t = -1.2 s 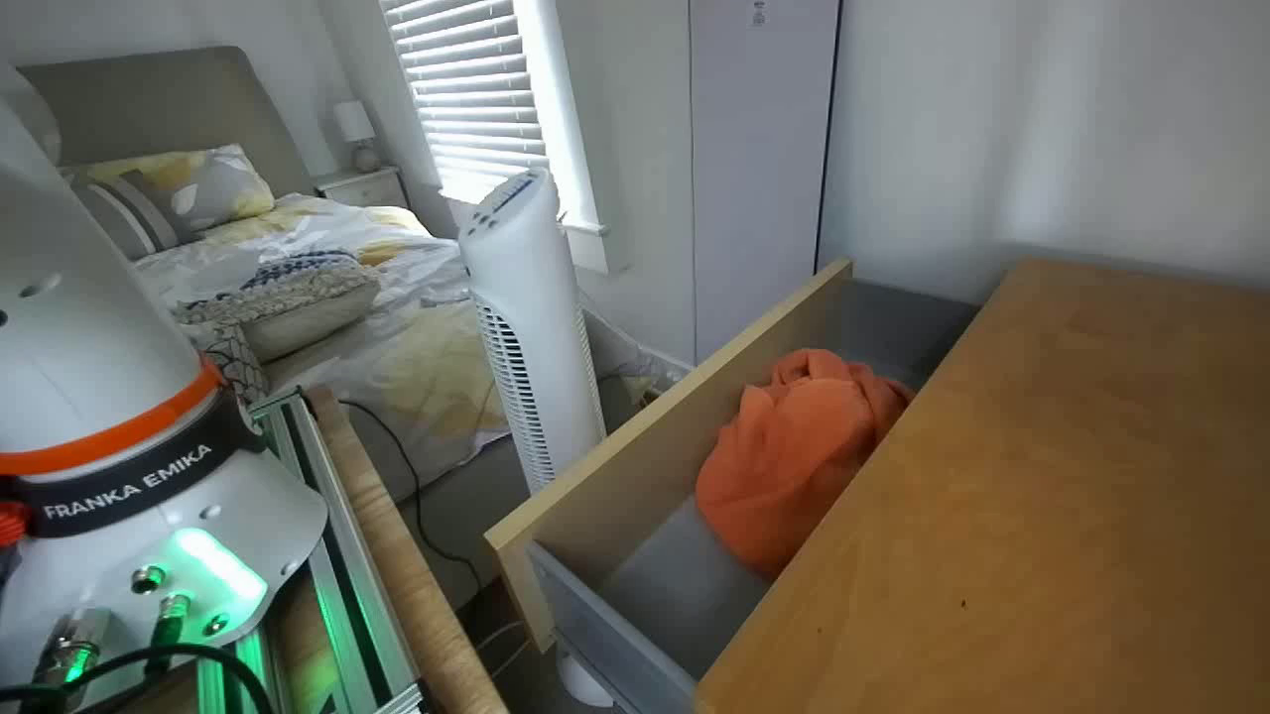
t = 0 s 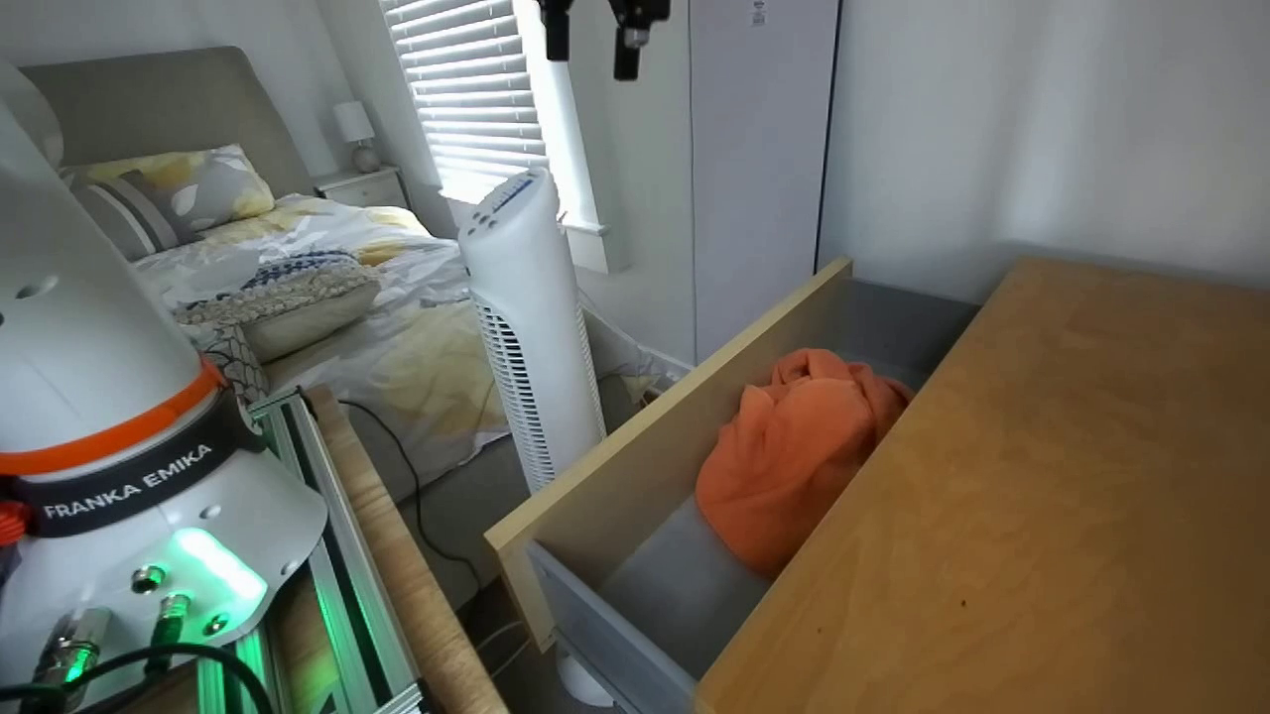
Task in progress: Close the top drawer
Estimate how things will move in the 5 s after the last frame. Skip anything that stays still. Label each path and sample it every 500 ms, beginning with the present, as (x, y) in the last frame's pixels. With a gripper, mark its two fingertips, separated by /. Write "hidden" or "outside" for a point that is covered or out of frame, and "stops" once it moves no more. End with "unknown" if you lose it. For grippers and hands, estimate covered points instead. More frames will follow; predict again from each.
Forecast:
wooden drawer with gray interior: (718, 482) (718, 482) (718, 482) (718, 482) (718, 482) (718, 482) (718, 482) (718, 482) (730, 486) (751, 493) (799, 511)
orange cloth: (800, 458) (800, 458) (800, 458) (800, 458) (800, 458) (800, 458) (800, 458) (800, 458) (812, 463) (834, 471) hidden
gripper: (625, 80)/(560, 64) (687, 215)/(632, 185) (690, 272)/(643, 241) (695, 268)/(648, 237) (690, 317)/(651, 287) (669, 342)/(657, 331) (664, 368)/(664, 368) (666, 386)/(665, 385) (670, 388)/(669, 388) (691, 396)/(690, 396) (783, 427)/(782, 426)

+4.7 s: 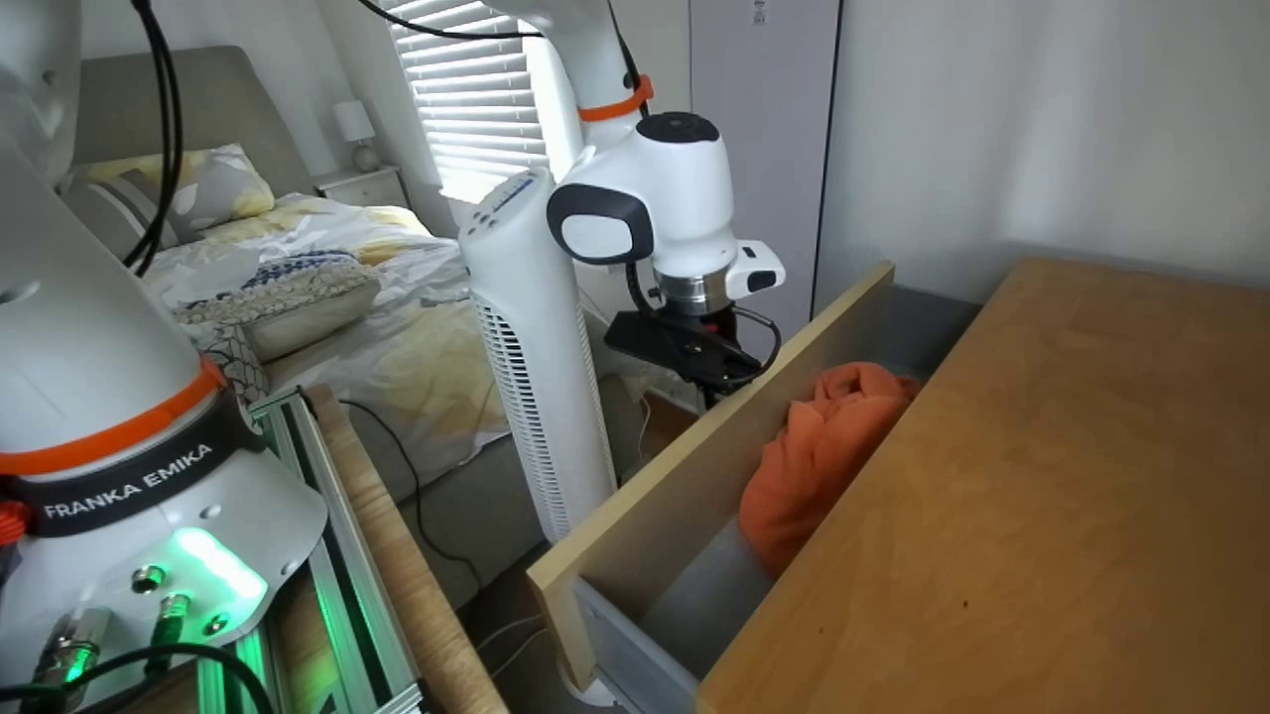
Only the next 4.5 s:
wooden drawer with gray interior: (758, 496) (820, 518) (858, 532) (862, 533) (869, 535) hidden hidden hidden hidden hidden
gripper: (715, 406)/(715, 406) (813, 434)/(812, 433) (828, 446)/(828, 446) (805, 446)/(805, 446) (843, 457)/(842, 457) (861, 469)/(860, 469) (809, 437)/(808, 437) (769, 320)/(769, 319) (724, 213)/(724, 213) (677, 162)/(652, 155)

